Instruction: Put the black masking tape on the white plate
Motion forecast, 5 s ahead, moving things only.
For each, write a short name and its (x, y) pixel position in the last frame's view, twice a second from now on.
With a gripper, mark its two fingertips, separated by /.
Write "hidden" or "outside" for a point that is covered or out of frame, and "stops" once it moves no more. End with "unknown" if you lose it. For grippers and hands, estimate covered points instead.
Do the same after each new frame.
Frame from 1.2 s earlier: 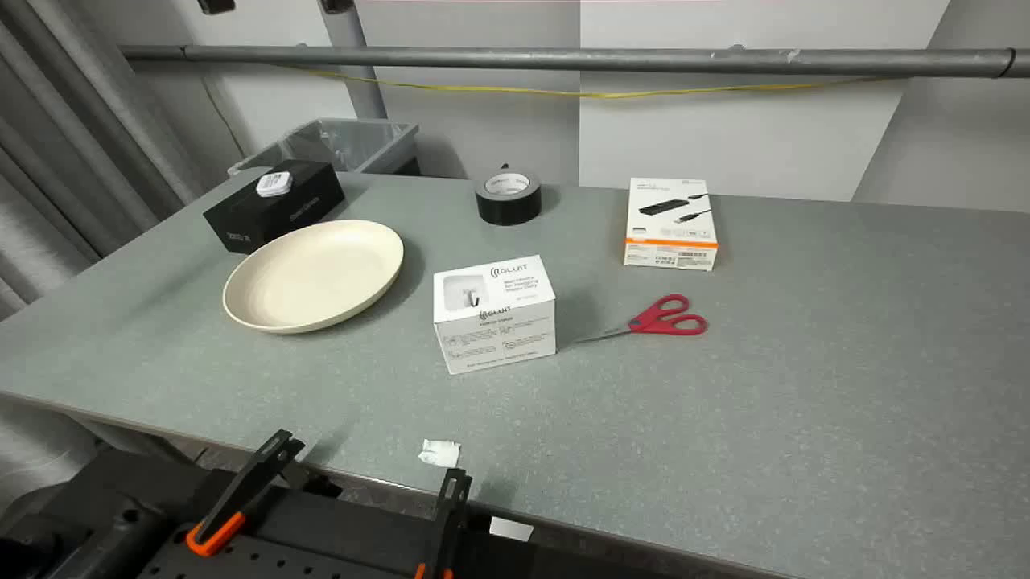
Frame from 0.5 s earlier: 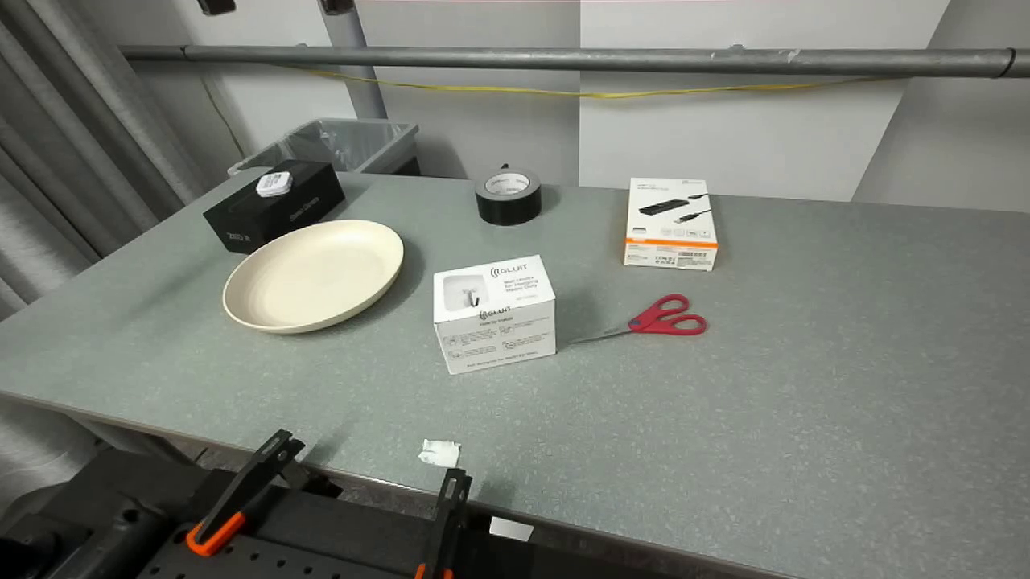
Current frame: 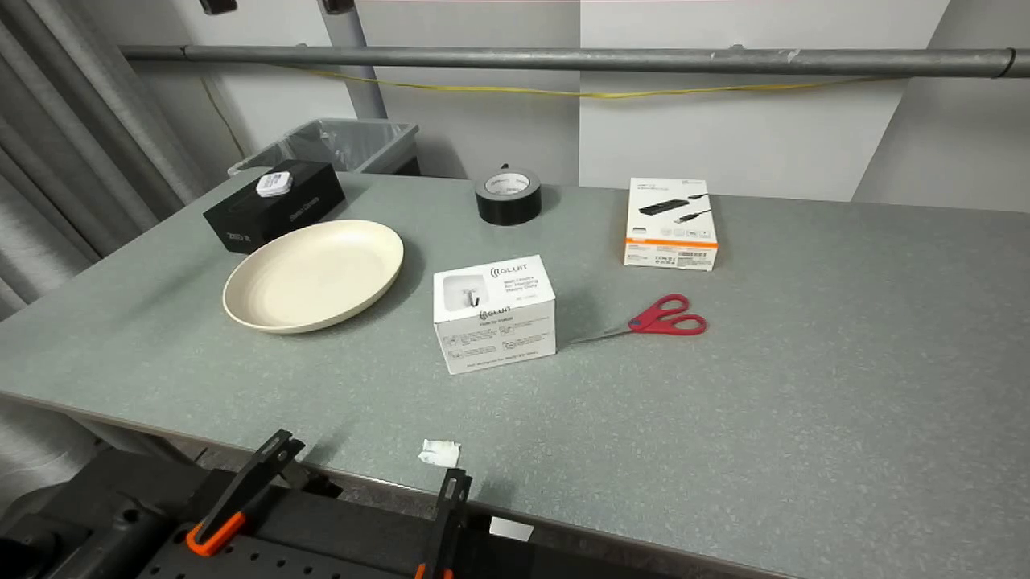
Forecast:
robot gripper: (222, 11)/(340, 11) (294, 44)/(388, 48) (331, 76)/(410, 81) (341, 81)/(418, 84) (413, 104)/(477, 111) (453, 118)/(510, 128) (460, 129)/(513, 142) (452, 157)/(500, 170) (456, 175)/(495, 185) (468, 185)/(496, 190) (475, 177)/(489, 180)

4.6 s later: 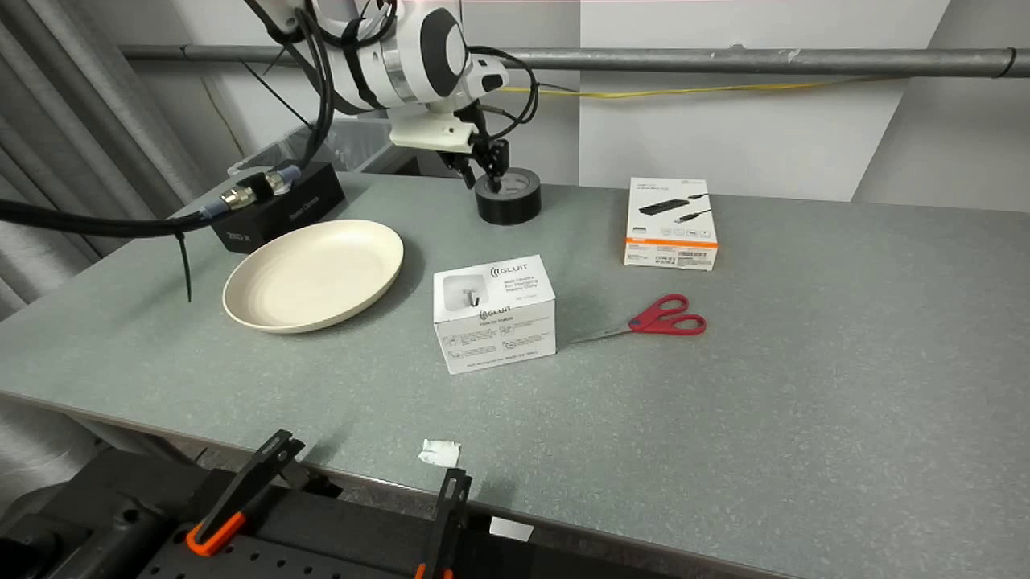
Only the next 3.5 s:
black tape roll: (509, 198) (503, 183) (450, 210) (385, 247) (319, 285) (311, 286) stops
robot gripper: (470, 187)/(496, 191) (477, 174)/(488, 177) (421, 205)/(430, 204) (350, 247)/(361, 242) (278, 289)/(291, 280) (264, 287)/(292, 274) (257, 279)/(303, 261) (253, 272)/(312, 251)

